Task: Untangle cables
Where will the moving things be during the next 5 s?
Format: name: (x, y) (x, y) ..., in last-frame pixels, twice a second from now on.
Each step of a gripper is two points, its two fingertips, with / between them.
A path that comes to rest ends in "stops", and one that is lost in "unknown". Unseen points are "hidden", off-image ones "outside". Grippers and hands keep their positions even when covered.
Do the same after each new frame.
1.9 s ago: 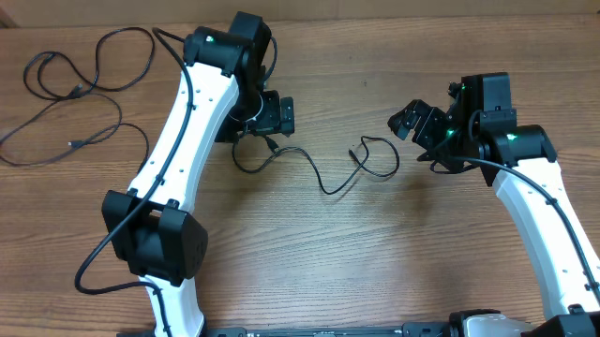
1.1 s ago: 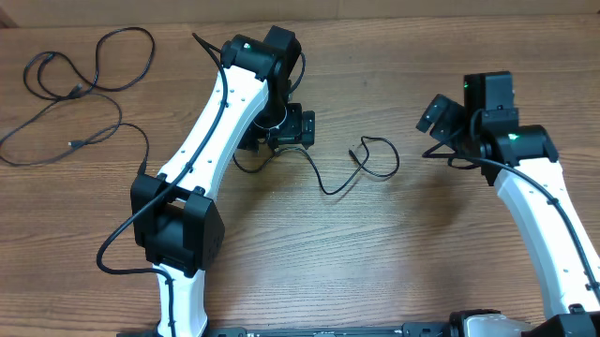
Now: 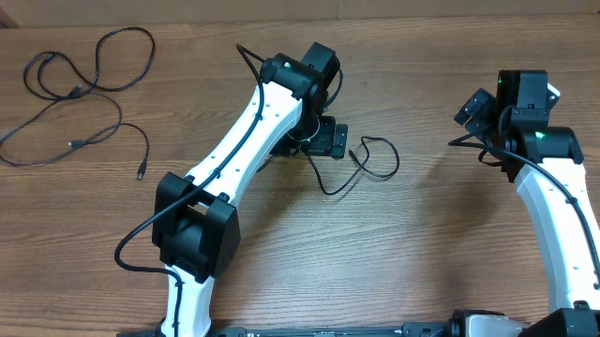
short black USB cable: (317, 162) (317, 162) (317, 162) (317, 162) (315, 161) (325, 143) (294, 124) (146, 146) (72, 204) (60, 209) (66, 234)
robot's left gripper: (290, 154)/(336, 155) (295, 150)/(339, 150) (331, 147)/(365, 170) (339, 162)/(363, 187) (338, 162)/(353, 177) (342, 171)/(342, 171) (316, 93)/(317, 93) (133, 87)/(134, 86) (0, 166)/(0, 165) outside outside

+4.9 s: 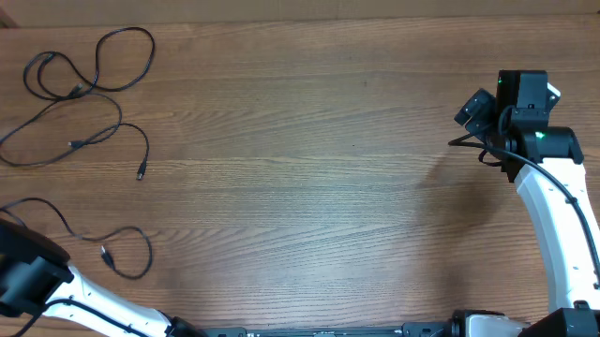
short black USB cable: (66, 234) (66, 236) (67, 236) (67, 236) (71, 232) (75, 226) (73, 213) (69, 205) stops
robot's left gripper: outside outside (12, 213)/(20, 167) (51, 212)/(67, 172) (54, 196)/(58, 186) (58, 174)/(58, 174) (32, 183)/(32, 182) (23, 190)/(21, 156) (14, 196)/(15, 149) (38, 175)/(52, 118) (132, 201)/(175, 166)

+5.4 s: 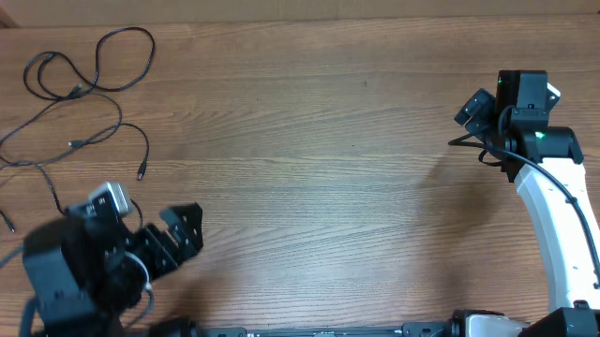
robot's left gripper: (154, 234)/(196, 209) (154, 263)/(203, 250) stops
robot's right gripper: (472, 110)/(513, 141) (472, 110)/(513, 141) (440, 104)/(476, 132) (418, 166)/(465, 173) (429, 179)/(478, 186) (441, 176)/(492, 181) (441, 184)/(491, 183) (431, 185)/(480, 180) (425, 191)/(474, 185) stops

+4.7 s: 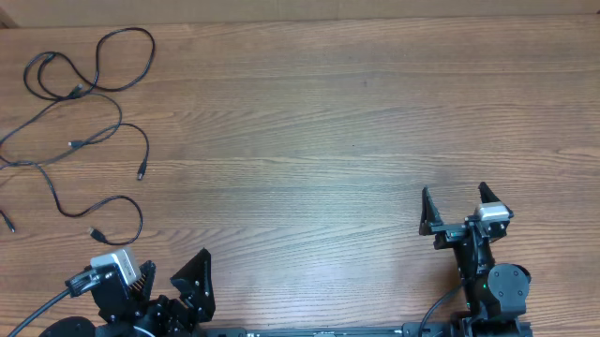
robot's left gripper: (154, 263)/(203, 250) (154, 263)/(203, 250) (150, 263)/(200, 249) (169, 198)/(224, 211) (166, 193)/(219, 200) (161, 193)/(212, 194) (155, 199)/(206, 196) stops

